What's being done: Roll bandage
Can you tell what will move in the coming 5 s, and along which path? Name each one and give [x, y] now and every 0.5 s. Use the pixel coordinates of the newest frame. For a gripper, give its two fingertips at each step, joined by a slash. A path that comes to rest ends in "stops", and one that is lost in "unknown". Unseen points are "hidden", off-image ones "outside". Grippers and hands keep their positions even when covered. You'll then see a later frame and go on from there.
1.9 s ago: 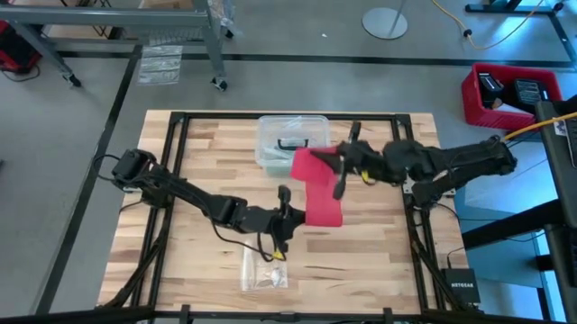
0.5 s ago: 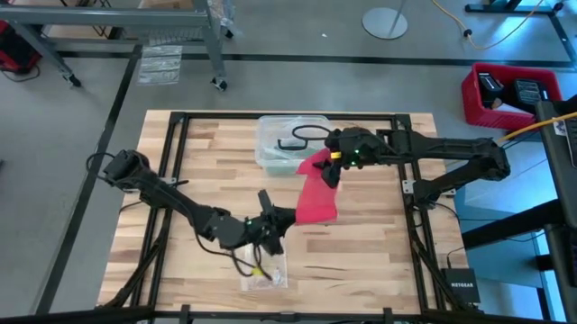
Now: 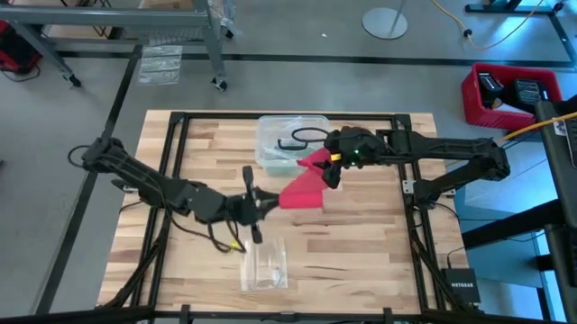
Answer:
pink bandage: [306, 184] [295, 174] [301, 179] [309, 168] [307, 191] [307, 196] [307, 198] [307, 183] [308, 183] [311, 184] [312, 178]
robot's left gripper: [288, 199]/[288, 199] [281, 199]/[281, 199] [277, 198]/[277, 199] [286, 213]/[286, 214] [281, 206]/[281, 207] [286, 213]/[286, 214] [290, 190]/[290, 191] [292, 181]/[292, 181] [293, 180]/[293, 181] [298, 194]/[298, 195] [300, 186]/[300, 187]
robot's right gripper: [314, 162]/[320, 150] [297, 151]/[301, 142] [323, 155]/[312, 147] [321, 118]/[322, 109] [332, 168]/[336, 159] [339, 163]/[344, 152] [345, 180]/[345, 165] [334, 192]/[336, 178] [319, 191]/[320, 179] [323, 158]/[324, 157] [319, 161]/[320, 160]

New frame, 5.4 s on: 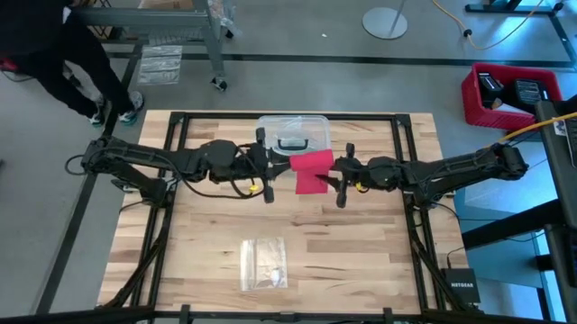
pink bandage: [312, 169] [311, 166] [312, 171] [314, 172] [315, 173] [316, 176] [313, 187] [311, 188] [312, 195] [305, 199] [299, 193]
robot's left gripper: [300, 162]/[300, 163] [299, 165]/[299, 165] [299, 166]/[299, 167] [300, 165]/[300, 166] [297, 146]/[298, 147] [293, 140]/[293, 141] [297, 162]/[297, 163] [303, 195]/[303, 196] [302, 225]/[302, 226] [289, 216]/[289, 216] [284, 192]/[284, 193]
robot's right gripper: [316, 174]/[318, 167] [328, 182]/[331, 165] [320, 187]/[322, 171] [316, 184]/[316, 180] [318, 204]/[318, 203] [326, 225]/[326, 225] [313, 227]/[313, 227] [307, 175]/[307, 175] [304, 151]/[305, 151] [302, 173]/[302, 173] [300, 188]/[300, 188]

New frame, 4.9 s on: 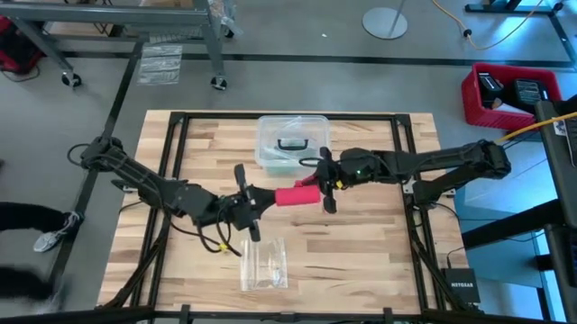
pink bandage: [298, 193] [302, 191] [305, 194] [306, 194] [302, 191] [301, 192] [302, 192] [307, 195] [310, 177] [312, 169] [312, 179]
robot's left gripper: [283, 197]/[283, 198] [287, 174]/[288, 175] [293, 181]/[293, 182] [294, 183]/[294, 183] [288, 189]/[288, 190] [286, 206]/[286, 206] [285, 205]/[285, 206] [284, 204]/[284, 204] [286, 203]/[286, 204] [298, 192]/[298, 193] [304, 211]/[304, 212]
robot's right gripper: [300, 183]/[300, 183] [300, 209]/[300, 209] [299, 214]/[299, 213] [301, 212]/[301, 203] [306, 190]/[308, 180] [306, 181]/[311, 165] [313, 185]/[313, 172] [333, 189]/[321, 180] [326, 145]/[327, 135] [300, 154]/[302, 143] [302, 137]/[308, 126]

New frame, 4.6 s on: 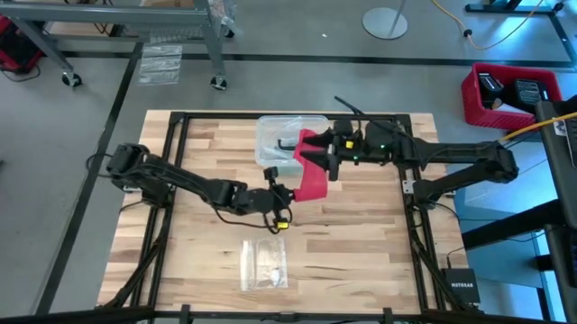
pink bandage: [312, 168] [312, 182] [313, 231] [316, 215] [317, 205] [317, 199] [317, 193] [320, 191] [322, 191] [321, 199] [318, 203]
robot's left gripper: [299, 196]/[299, 196] [303, 213]/[303, 214] [302, 216]/[302, 217] [306, 203]/[306, 203] [304, 188]/[304, 189] [305, 183]/[305, 184] [305, 183]/[305, 184] [306, 178]/[307, 179] [306, 170]/[306, 171] [301, 168]/[301, 169] [304, 193]/[304, 194]
robot's right gripper: [301, 150]/[304, 139] [302, 142]/[307, 131] [317, 152]/[323, 139] [346, 181]/[348, 165] [348, 213]/[348, 198] [335, 209]/[336, 195] [324, 211]/[325, 198] [318, 214]/[318, 213] [319, 228]/[319, 227] [321, 244]/[321, 243] [315, 219]/[315, 219]

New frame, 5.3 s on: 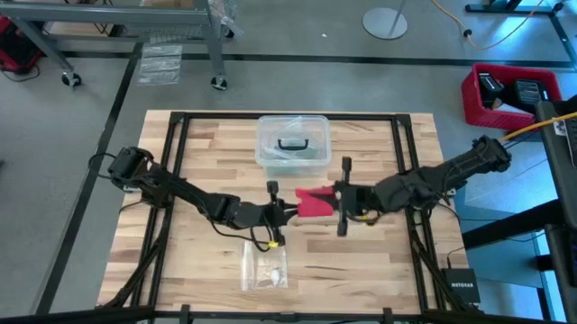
robot's left gripper: [304, 207]/[304, 208] [304, 223]/[304, 224] [301, 220]/[301, 220] [301, 218]/[301, 218] [297, 206]/[297, 207] [297, 213]/[297, 214] [295, 193]/[295, 193] [299, 191]/[299, 191] [299, 200]/[299, 201] [298, 212]/[298, 212] [294, 208]/[293, 208]
robot's right gripper: [308, 191]/[308, 191] [302, 172]/[302, 172] [304, 180]/[305, 176] [313, 188]/[317, 177] [314, 195]/[318, 187] [326, 189]/[330, 176] [331, 201]/[333, 184] [313, 204]/[315, 187] [316, 182]/[316, 180] [325, 170]/[325, 169] [321, 181]/[321, 180]

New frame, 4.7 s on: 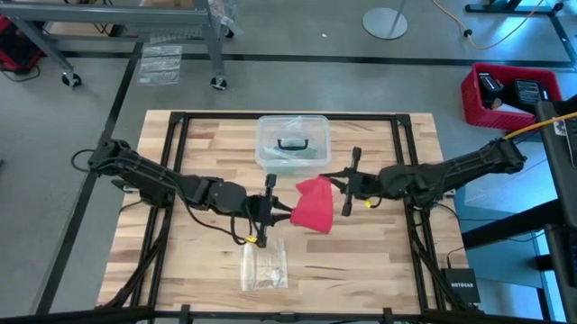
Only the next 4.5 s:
pink bandage: [313, 206] [307, 190] [307, 184] stops
robot's left gripper: [299, 216]/[299, 217] [292, 191]/[292, 192] [294, 173]/[294, 174] [294, 176]/[294, 177] stops
robot's right gripper: [320, 174]/[320, 174] [320, 183]/[320, 183] [318, 192]/[318, 189] [322, 188]/[325, 171] [320, 188]/[324, 170] [318, 184]/[318, 183] [320, 188]/[321, 183] [338, 188]/[340, 171] [326, 193]/[327, 177] [336, 186]/[337, 171]

